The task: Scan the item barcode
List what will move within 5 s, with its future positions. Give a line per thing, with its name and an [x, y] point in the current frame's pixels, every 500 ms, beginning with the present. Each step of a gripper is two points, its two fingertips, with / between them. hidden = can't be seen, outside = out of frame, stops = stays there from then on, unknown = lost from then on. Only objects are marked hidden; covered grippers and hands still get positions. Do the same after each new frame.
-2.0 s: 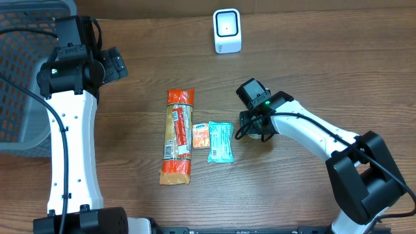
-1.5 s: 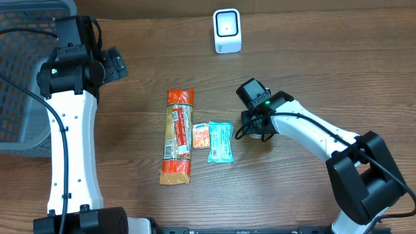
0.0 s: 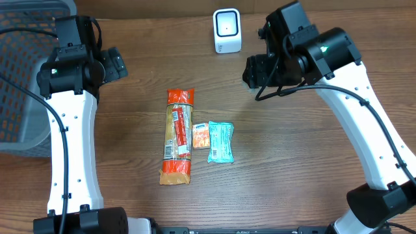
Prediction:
small jar with green lid: [256, 79] hidden hidden [220, 10] [221, 4] [229, 9] [229, 8] [229, 8] [271, 46] [317, 90] [319, 98]
right gripper: [246, 78]/[268, 79] [233, 63]/[255, 64] [222, 38]/[243, 36] [212, 13]/[231, 8] [211, 7]/[233, 3] [220, 11]/[240, 7] [220, 10]/[240, 6] [219, 10]/[241, 6] [261, 44]/[283, 44] [307, 83]/[329, 88] [311, 81]/[335, 88]

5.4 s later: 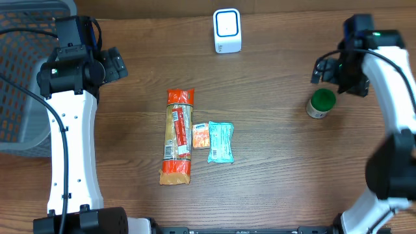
teal packet: [221, 142] [221, 142] [221, 142] [221, 142] [221, 142] [221, 142] [222, 142] [224, 143] [238, 144] [251, 140] [259, 137]
right gripper: [314, 79]/[339, 88] [290, 82]/[300, 66] [242, 116]/[249, 104] [223, 139]/[226, 125] [230, 140]/[231, 125] [229, 141]/[230, 128] [229, 141]/[230, 129] [230, 142]/[231, 130] [242, 144]/[243, 131] [254, 141]/[254, 128] [256, 141]/[258, 127]

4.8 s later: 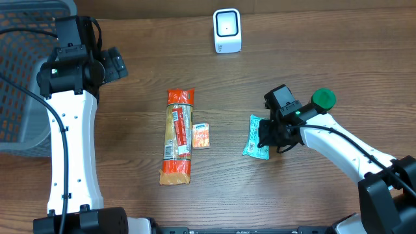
right gripper: [261, 140]/[261, 127] [253, 143]/[255, 129] [260, 150]/[261, 134] [267, 149]/[267, 134] [265, 148]/[264, 129] [261, 152]/[260, 119] [259, 155]/[260, 123] [266, 142]/[265, 123] [272, 136]/[272, 121] [267, 145]/[269, 132] [261, 138]/[263, 124]

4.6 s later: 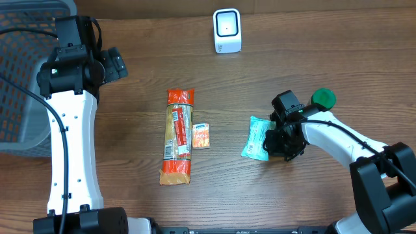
teal packet: [259, 138] [258, 138] [258, 138] [259, 139] [261, 139] [265, 135] [264, 122] [259, 103] [252, 49] hidden hidden
right gripper: [266, 148]/[268, 135] [260, 136]/[262, 122] [262, 131]/[263, 116] [264, 135]/[266, 122] [267, 136]/[268, 123] [271, 131]/[271, 119] [273, 123]/[273, 110] [268, 103]/[268, 91] [260, 53]/[260, 40] outside outside

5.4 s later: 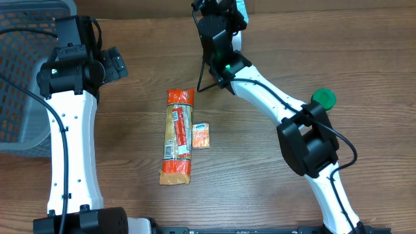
teal packet: [237, 5] [229, 8] [230, 9] [230, 12] [233, 12] [247, 27] [272, 89] [284, 112] [287, 114] [288, 114] [299, 113]
right gripper: [233, 8]/[238, 8] [222, 7]/[228, 7] [224, 7]/[229, 7] [225, 10]/[230, 10] [229, 10]/[234, 10] [242, 22]/[247, 22] [268, 82]/[276, 81] [278, 103]/[288, 102] [266, 103]/[289, 102] [264, 109]/[290, 109] [270, 114]/[296, 114]

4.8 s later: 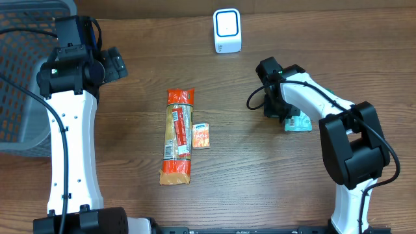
small orange packet: [201, 136] [201, 136] [201, 136] [201, 136] [201, 136] [201, 136] [205, 133] [212, 128] stops
right gripper: [269, 115]/[296, 114] [272, 111]/[296, 113] [254, 120]/[271, 118] [214, 144]/[217, 129] [214, 138]/[215, 124] [208, 138]/[209, 124] [209, 140]/[209, 126] [216, 133]/[218, 121] [217, 132]/[219, 120] [218, 132]/[221, 120] [221, 131]/[223, 119]

